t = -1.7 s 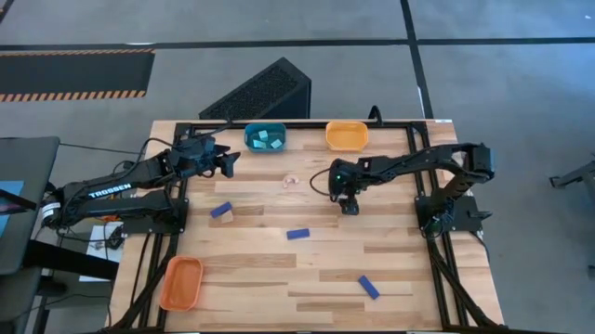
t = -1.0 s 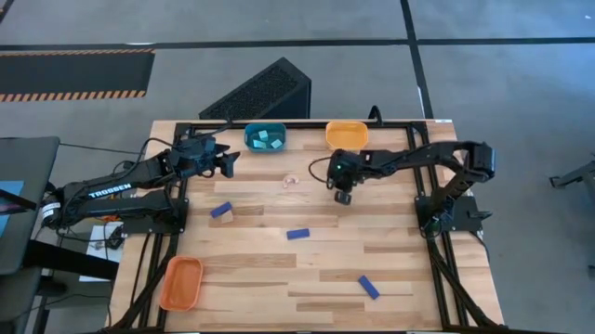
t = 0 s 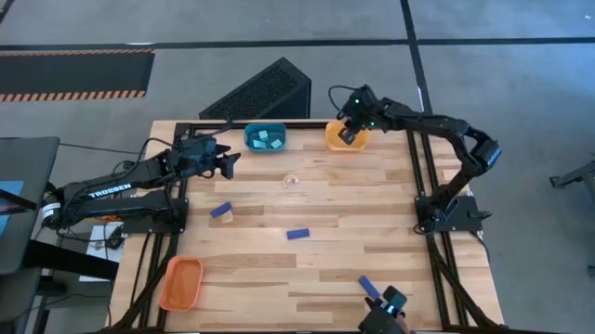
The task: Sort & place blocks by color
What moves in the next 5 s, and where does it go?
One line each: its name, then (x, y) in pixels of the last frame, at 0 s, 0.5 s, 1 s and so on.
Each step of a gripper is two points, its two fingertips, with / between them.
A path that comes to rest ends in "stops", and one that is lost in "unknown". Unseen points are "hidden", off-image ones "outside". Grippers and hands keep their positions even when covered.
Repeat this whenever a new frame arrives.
wooden arch block: (290, 181) (290, 181) (290, 181) (290, 181) (290, 181) (290, 181) hidden hidden hidden hidden (250, 162)
robot's left gripper: (231, 148)/(240, 153) (231, 148)/(240, 154) (234, 135)/(242, 142) (216, 122)/(220, 129) (226, 137)/(232, 142) (230, 146)/(237, 151) (232, 166)/(238, 171) (225, 164)/(232, 170) (226, 163)/(233, 169) (225, 154)/(232, 159) (225, 145)/(233, 150)
robot's right gripper: (345, 124)/(349, 118) (330, 116)/(338, 109) (325, 99)/(331, 92) (314, 108)/(304, 102) (296, 156)/(300, 149) (283, 155)/(288, 150) (284, 181)/(292, 174) (288, 183)/(295, 175) (293, 179)/(294, 178) (284, 137)/(285, 136) (328, 13)/(328, 12)

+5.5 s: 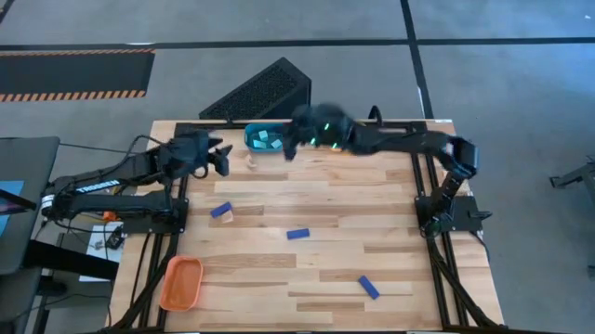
wooden arch block: (250, 162) hidden hidden hidden hidden hidden hidden (263, 180) stops
robot's left gripper: (223, 140)/(232, 145) (224, 159)/(232, 165) (219, 159)/(226, 165) (218, 156)/(226, 164) (217, 157)/(225, 163) (217, 158)/(225, 165) (221, 156)/(228, 164) (227, 152)/(234, 161) (239, 141)/(245, 151) (232, 133)/(238, 142) (208, 127)/(215, 136)
robot's right gripper: (273, 124)/(273, 124) (250, 172)/(250, 172) (246, 173)/(251, 164) (248, 169)/(254, 158) (248, 169)/(252, 161) (251, 170)/(253, 165) (272, 183)/(273, 181) (292, 181)/(294, 178) (279, 186)/(281, 185) (280, 192)/(283, 190) (273, 188)/(283, 179)

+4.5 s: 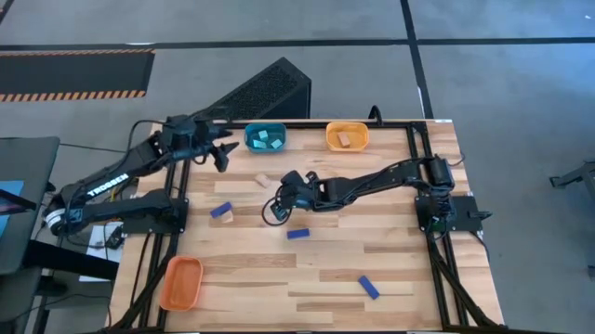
robot's left gripper: (232, 133)/(238, 142) (208, 127)/(215, 136) (203, 104)/(210, 113) (210, 130)/(216, 138) (220, 131)/(226, 140) (204, 131)/(211, 140) (197, 141)/(203, 148) (205, 136)/(213, 143) (218, 136)/(224, 143) (206, 116)/(214, 125) (209, 127)/(215, 133)
robot's right gripper: (280, 192)/(283, 190) (273, 188)/(283, 179) (264, 160)/(277, 150) (253, 180)/(266, 170) (253, 185)/(264, 175) (249, 197)/(258, 187) (246, 204)/(252, 191) (251, 202)/(257, 191) (251, 196)/(258, 182) (263, 199)/(267, 192) (280, 186)/(283, 180)

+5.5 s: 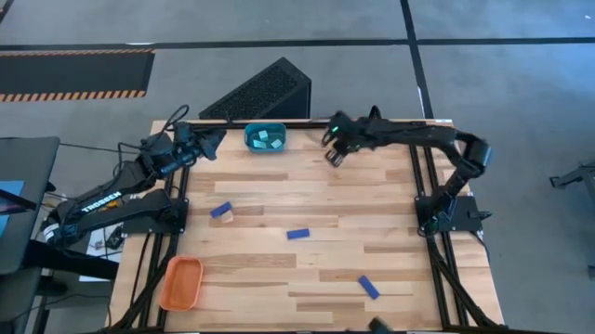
robot's left gripper: (221, 129)/(225, 130) (233, 139)/(237, 139) (231, 133)/(234, 134) (216, 152)/(220, 154) (212, 156)/(217, 160) (217, 153)/(221, 158) (213, 148)/(218, 153) (209, 149)/(214, 153) (207, 153)/(212, 156) (211, 158)/(216, 161) (211, 161)/(216, 163)
robot's right gripper: (334, 148)/(338, 144) (350, 137)/(358, 132) (335, 142)/(345, 134) (269, 185)/(279, 174) (235, 206)/(244, 192) (236, 223)/(242, 210) (234, 213)/(238, 199) (233, 218)/(231, 206) (225, 223)/(223, 210) (218, 214)/(218, 196) (219, 221)/(216, 202)

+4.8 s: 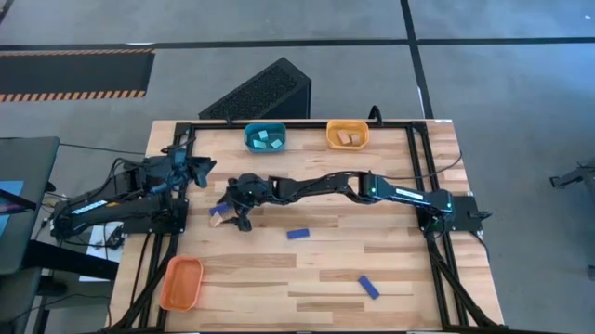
blue rectangular block: (219, 209) (219, 209) (219, 210) (221, 216) (222, 222) (223, 227) stops
robot's left gripper: (211, 159)/(216, 161) (211, 162)/(216, 164) (212, 164)/(216, 166) (216, 170)/(219, 172) (216, 169)/(220, 171) (215, 153)/(218, 155) (220, 142)/(223, 144) (224, 146)/(230, 148) (233, 137)/(238, 138) (239, 140)/(244, 142) (230, 137)/(235, 140)
robot's right gripper: (220, 223)/(217, 203) (220, 227)/(217, 208) (221, 227)/(217, 210) (218, 242)/(213, 225) (223, 243)/(220, 233) (231, 223)/(231, 216) (279, 198)/(278, 192) (306, 163)/(307, 157) (328, 133)/(332, 128) (343, 132)/(348, 129) (345, 127)/(357, 121)

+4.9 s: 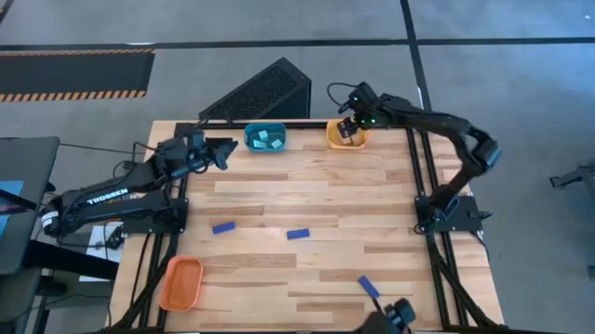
robot's left gripper: (233, 139)/(237, 142) (233, 141)/(236, 146) (230, 128)/(233, 134) (248, 138)/(251, 144) (262, 158)/(265, 165) (255, 153)/(261, 162) (252, 187)/(255, 196) (252, 197)/(254, 207) (251, 198)/(253, 208) (249, 195)/(251, 205) (240, 184)/(243, 193)
robot's right gripper: (344, 127)/(356, 121) (342, 148)/(354, 141) (321, 191)/(326, 179) (340, 200)/(344, 191) (350, 202)/(354, 193) (357, 222)/(363, 216) (389, 266)/(396, 262) (382, 287)/(397, 280) (372, 300)/(387, 294) (369, 291)/(381, 284) (355, 261)/(355, 260)

